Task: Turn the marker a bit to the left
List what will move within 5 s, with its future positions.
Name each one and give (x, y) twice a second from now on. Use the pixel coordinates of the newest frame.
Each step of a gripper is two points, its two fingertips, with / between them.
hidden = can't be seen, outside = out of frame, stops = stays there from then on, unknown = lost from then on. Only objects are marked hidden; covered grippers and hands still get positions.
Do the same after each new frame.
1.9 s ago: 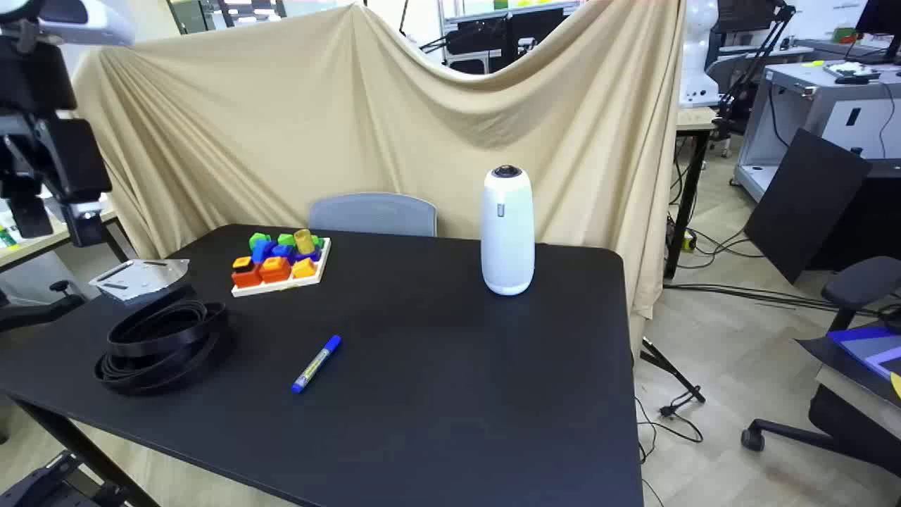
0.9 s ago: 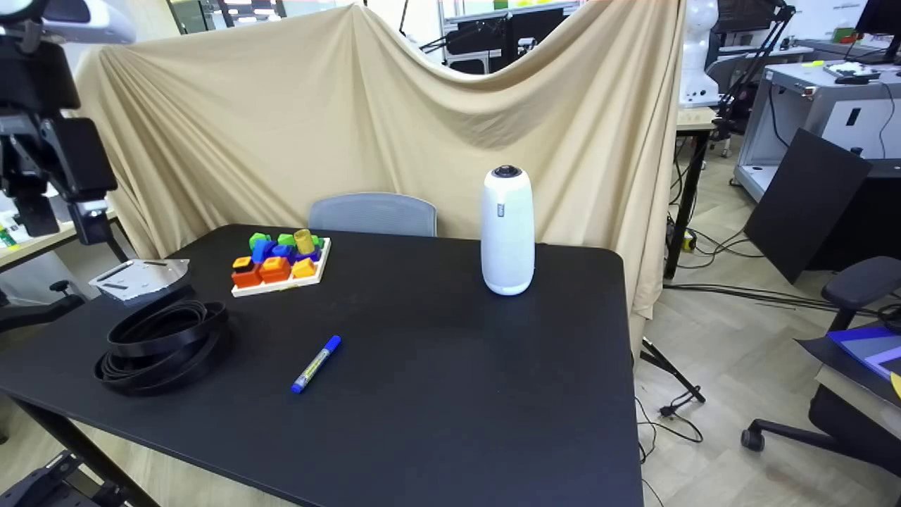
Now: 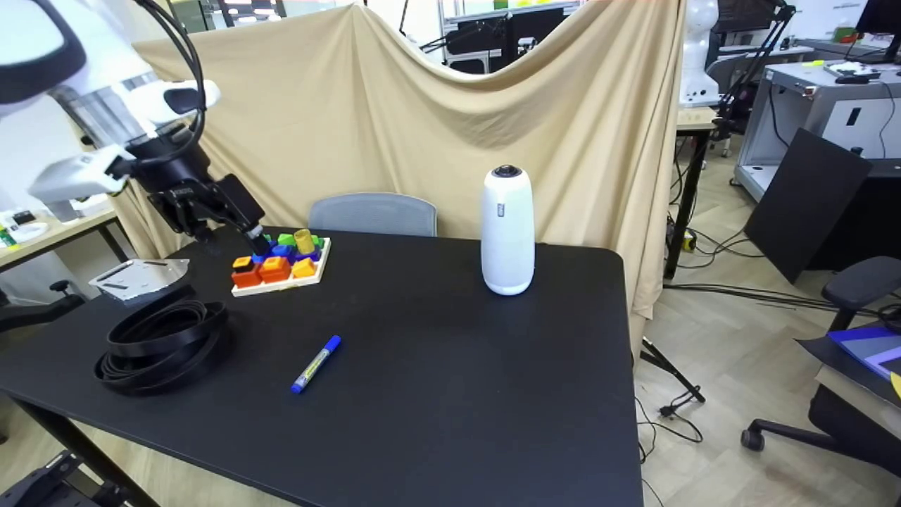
gripper: (264, 251)/(222, 252) (279, 263)/(241, 264) (292, 285)/(252, 281) (306, 321)/(266, 312) (317, 335)/(274, 327) (341, 361)/(297, 356) (351, 370)/(321, 369) (333, 350)/(325, 350) (335, 334)/(308, 335) (331, 337)/(291, 336) (329, 352)/(291, 349)

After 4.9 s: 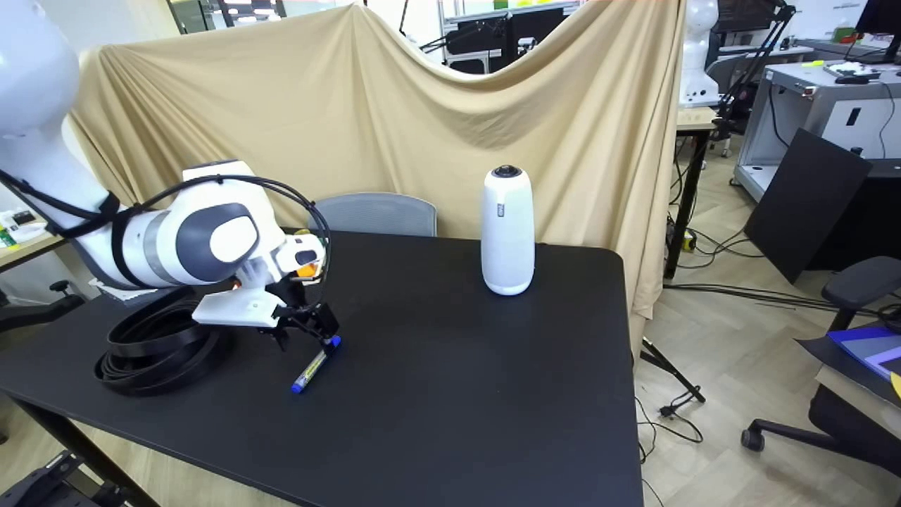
blue marker: (317, 365) (317, 365) (318, 365) (320, 365) (317, 365) (316, 365) (319, 365) (321, 357) (324, 343) (315, 320) (306, 324)
gripper: (329, 350)/(290, 347) (325, 363)/(301, 359) (319, 363)/(314, 362) (322, 363)/(320, 363) (331, 365)/(310, 361) (334, 364)/(298, 356) (329, 370)/(303, 364) (321, 370)/(313, 368) (325, 356)/(317, 354) (316, 324)/(307, 323) (303, 324)/(294, 323)

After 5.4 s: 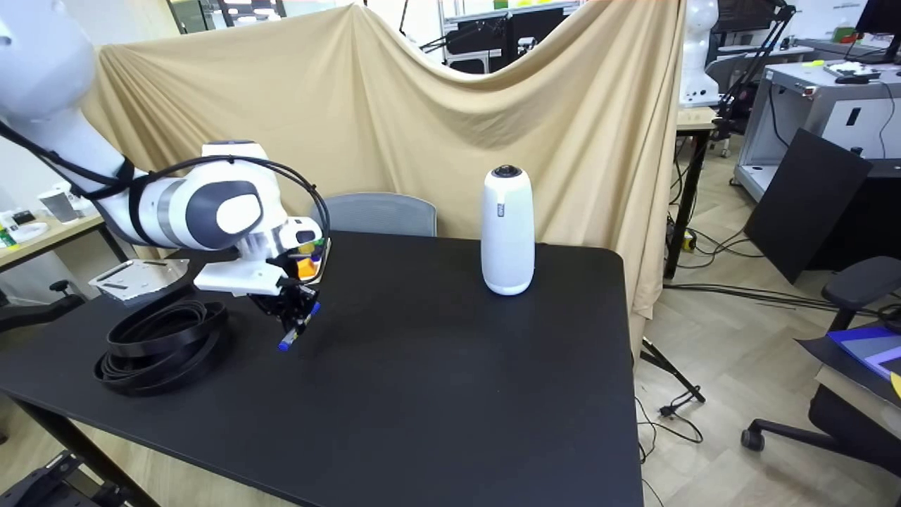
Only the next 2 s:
blue marker: (300, 327) (298, 331) (315, 329) (326, 334) (328, 337)
gripper: (301, 331)/(293, 330) (299, 338)/(290, 338) (322, 334)/(312, 338) (334, 334)/(324, 338) (345, 333)/(315, 343)

